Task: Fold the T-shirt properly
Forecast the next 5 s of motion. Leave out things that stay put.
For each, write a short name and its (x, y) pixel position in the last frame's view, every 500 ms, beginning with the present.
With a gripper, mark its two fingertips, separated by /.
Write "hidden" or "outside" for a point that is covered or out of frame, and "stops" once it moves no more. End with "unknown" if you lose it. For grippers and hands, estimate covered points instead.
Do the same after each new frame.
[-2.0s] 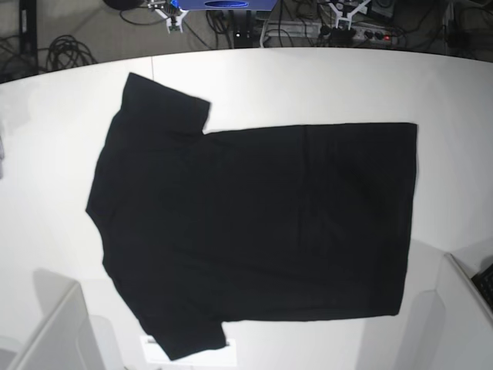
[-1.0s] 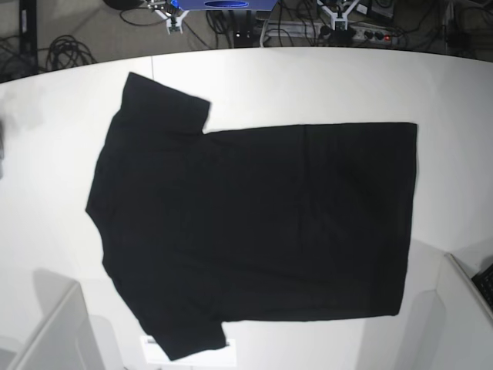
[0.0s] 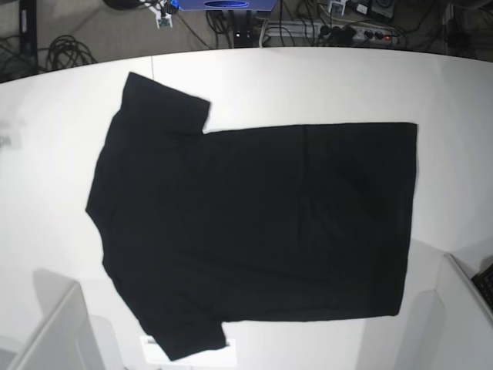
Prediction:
robot's left gripper: outside outside outside (412, 16)/(412, 16) (422, 51)/(422, 51) (433, 76)/(416, 75) (439, 90)/(406, 94) (452, 88)/(424, 97) (445, 104)/(419, 116) (440, 116)/(418, 133) (423, 131)/(402, 148)
robot's right gripper: (172, 7)/(172, 7) outside outside (132, 17)/(132, 17) (127, 63)/(127, 63) (143, 107)/(127, 102) (115, 115)/(102, 104) (136, 111)/(123, 101) (134, 104)/(133, 103) (136, 108)/(136, 107) (137, 108)/(136, 108)

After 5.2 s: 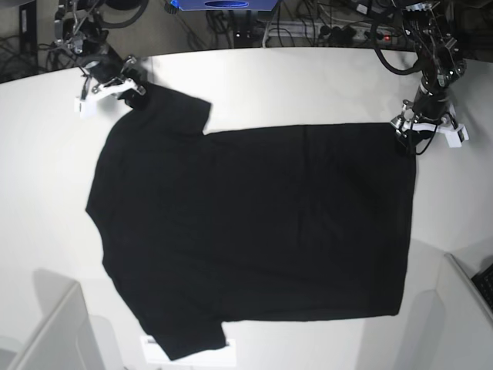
black T-shirt: (245, 218) (247, 209) (249, 200) (255, 188) (260, 183) (261, 187) (263, 194) (264, 202) (265, 209) (265, 214) (266, 216)
robot's left gripper: (418, 137)/(399, 152) (402, 136)/(402, 137) (405, 116)/(404, 116) (414, 93)/(413, 94) (426, 106)/(425, 106) (422, 117)/(421, 117) (427, 127)/(427, 127) (431, 138)/(430, 139) (432, 144)/(431, 145) (437, 149)/(436, 150) (440, 154)/(440, 154)
robot's right gripper: (137, 108)/(136, 108) (132, 108)/(131, 107) (126, 93)/(126, 93) (127, 79)/(126, 79) (132, 93)/(132, 93) (141, 136)/(140, 136) (143, 163)/(142, 163) (144, 183)/(143, 183) (143, 198)/(143, 198) (156, 212)/(155, 212) (153, 221)/(152, 220)

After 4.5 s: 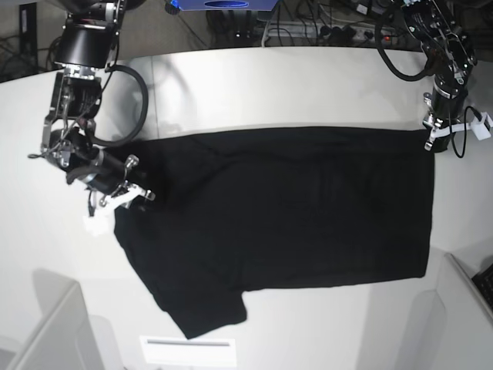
robot's left gripper: (437, 150)/(437, 151) (441, 155)/(440, 155) (442, 162)/(442, 162) (442, 161)/(442, 161) (442, 165)/(442, 166) (457, 169)/(446, 191) (454, 125)/(447, 149) (448, 113)/(436, 133) (443, 128)/(433, 149) (436, 141)/(432, 151) (435, 142)/(434, 143)
robot's right gripper: (156, 214)/(155, 213) (153, 221)/(152, 221) (154, 219)/(153, 218) (171, 232)/(170, 232) (170, 233)/(170, 232) (164, 238)/(152, 229) (113, 182)/(104, 166) (110, 161)/(102, 144) (121, 174)/(113, 157) (122, 178)/(113, 161) (112, 165)/(112, 164)

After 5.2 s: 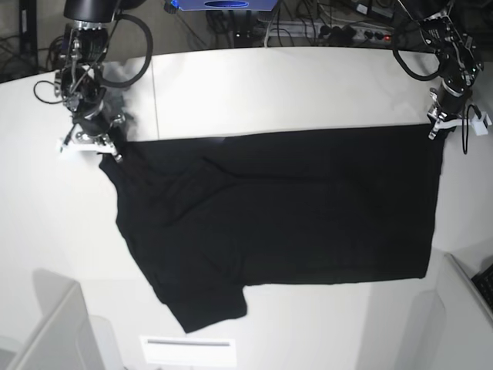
black T-shirt: (268, 213) (270, 200) (273, 175) (272, 166) (272, 157) stops
robot's left gripper: (438, 137)/(437, 138) (440, 123)/(440, 124) (442, 100)/(441, 101) (442, 95)/(441, 96) (442, 85)/(441, 86) (455, 79)/(438, 98) outside/(484, 114) (474, 136)/(474, 136) stops
robot's right gripper: (112, 159)/(111, 157) (115, 144)/(115, 143) (115, 114)/(114, 113) (111, 89)/(110, 88) (111, 87)/(110, 86) (111, 94)/(102, 80) (82, 115)/(73, 101) (117, 205)/(105, 193) (130, 247)/(117, 233) (143, 266)/(126, 254) (164, 259)/(146, 249)

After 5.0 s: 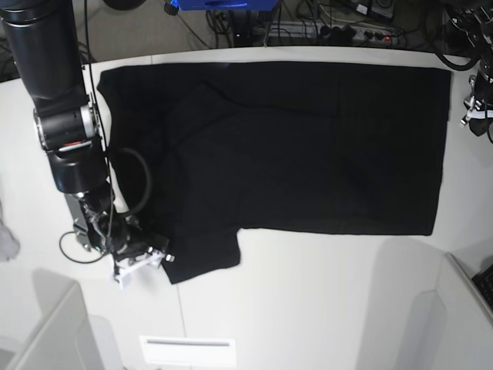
robot's left gripper: (475, 136)/(475, 136) (476, 137)/(474, 139) (485, 174)/(461, 198) (458, 219)/(426, 236) (451, 221)/(418, 235) (445, 224)/(411, 237) (438, 224)/(416, 233) (422, 230)/(421, 230) (415, 229)/(414, 229) (423, 219)/(422, 219) (436, 215)/(435, 215)
robot's right gripper: (164, 259)/(146, 249) (154, 253)/(154, 253) (154, 253)/(154, 253) (152, 253)/(151, 253) (151, 253)/(151, 253) (151, 253)/(151, 253) (151, 253)/(151, 253) (152, 249)/(151, 249) (152, 257)/(152, 257) (142, 247)/(141, 247) (148, 244)/(148, 244)

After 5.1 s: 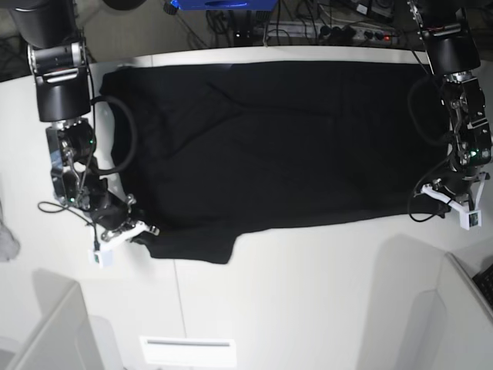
black T-shirt: (273, 148) (275, 134) (276, 130) (277, 124) (277, 119) (277, 114) (279, 111) stops
robot's left gripper: (440, 213)/(439, 213) (444, 193)/(443, 193) (447, 187)/(445, 187) (449, 156)/(447, 156) (446, 146)/(445, 146) (459, 134)/(457, 134) (456, 118)/(455, 118) (455, 105)/(454, 105) (445, 101)/(444, 101) (470, 103)/(439, 103) (470, 108)/(470, 108)
robot's right gripper: (146, 245)/(145, 245) (128, 231)/(128, 230) (131, 217)/(131, 217) (126, 199)/(125, 198) (127, 177)/(127, 177) (131, 165)/(131, 165) (140, 157)/(140, 157) (134, 145)/(134, 145) (136, 131)/(135, 131) (142, 128)/(130, 125) (156, 136)/(156, 136)

